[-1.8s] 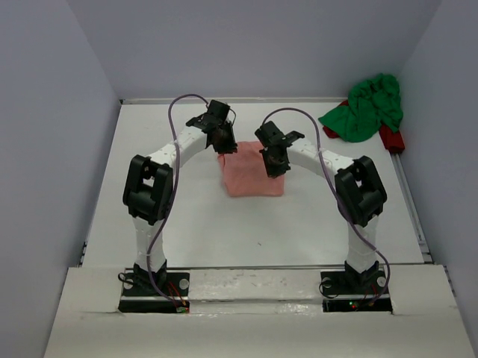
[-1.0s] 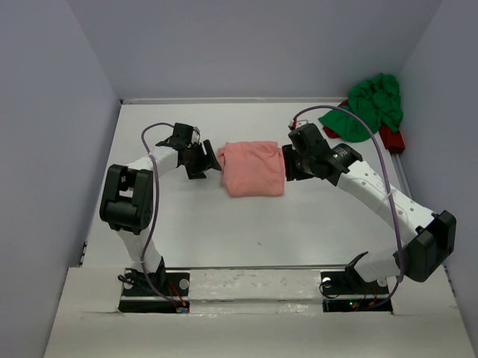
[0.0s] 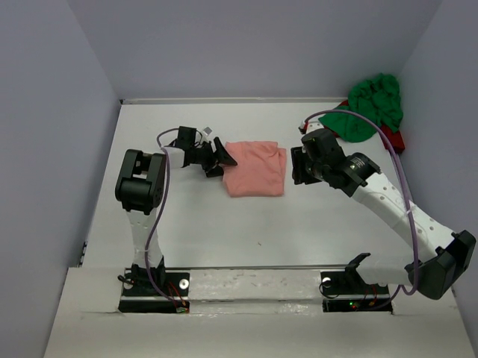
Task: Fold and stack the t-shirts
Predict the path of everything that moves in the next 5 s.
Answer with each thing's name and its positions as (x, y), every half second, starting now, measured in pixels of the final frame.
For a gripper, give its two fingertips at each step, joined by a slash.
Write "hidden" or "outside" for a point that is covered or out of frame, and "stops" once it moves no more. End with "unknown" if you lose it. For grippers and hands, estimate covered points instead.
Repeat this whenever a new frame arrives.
folded pink t-shirt: (254, 169) (259, 167) (254, 159) (235, 146) (203, 135) (187, 129) (161, 124) (158, 123) (151, 121) (146, 121) (145, 121)
robot's left gripper: (227, 173)/(237, 164) (239, 172)/(243, 169) (236, 161)/(236, 161) (216, 146)/(216, 146) (182, 135)/(182, 135) (165, 128)/(165, 128) (140, 126)/(140, 126) (136, 126)/(136, 126) (129, 123)/(129, 123) (122, 124)/(128, 122) (111, 125)/(129, 120)
robot's right gripper: (293, 175)/(305, 172) (293, 175)/(304, 173) (292, 177)/(304, 174) (291, 181)/(302, 179) (290, 185)/(301, 182) (286, 179)/(297, 176) (286, 180)/(296, 177) (286, 181)/(297, 178) (286, 183)/(297, 179) (287, 183)/(297, 181) (287, 188)/(298, 185)

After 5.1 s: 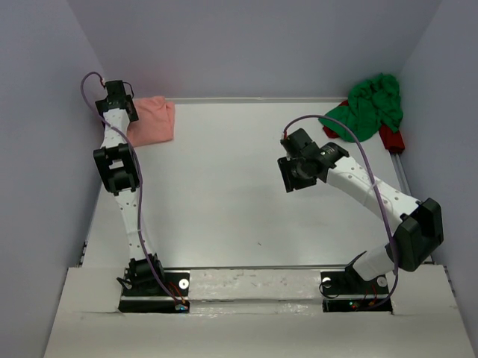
robot's left gripper: (110, 125)/(129, 121) (123, 93)/(142, 89) (154, 113)/(154, 113) (167, 118)/(167, 118) (169, 127)/(169, 127) (167, 134)/(167, 134) (164, 138)/(164, 138) (158, 142)/(158, 142) (149, 145)/(169, 137) (157, 120)/(176, 113) (157, 135)/(157, 135)
robot's right gripper: (287, 189)/(298, 186) (288, 192)/(298, 189) (292, 191)/(303, 188) (292, 191)/(303, 188) (292, 191)/(303, 188) (293, 192)/(303, 189) (294, 192)/(305, 190) (294, 196)/(305, 193) (293, 195)/(303, 193) (291, 190)/(302, 188) (295, 188)/(305, 185)

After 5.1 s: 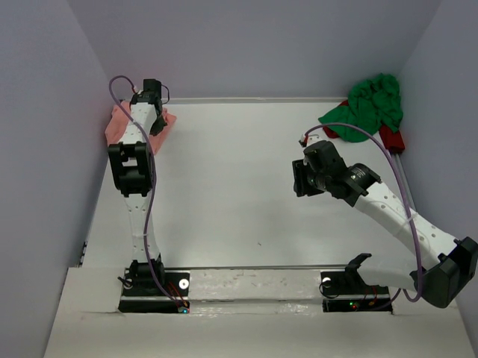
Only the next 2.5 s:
robot's left gripper: (155, 135)/(155, 135) (154, 142)/(154, 142) (154, 137)/(154, 137) (152, 132)/(152, 132) (148, 132)/(160, 127) (155, 116)/(171, 110)

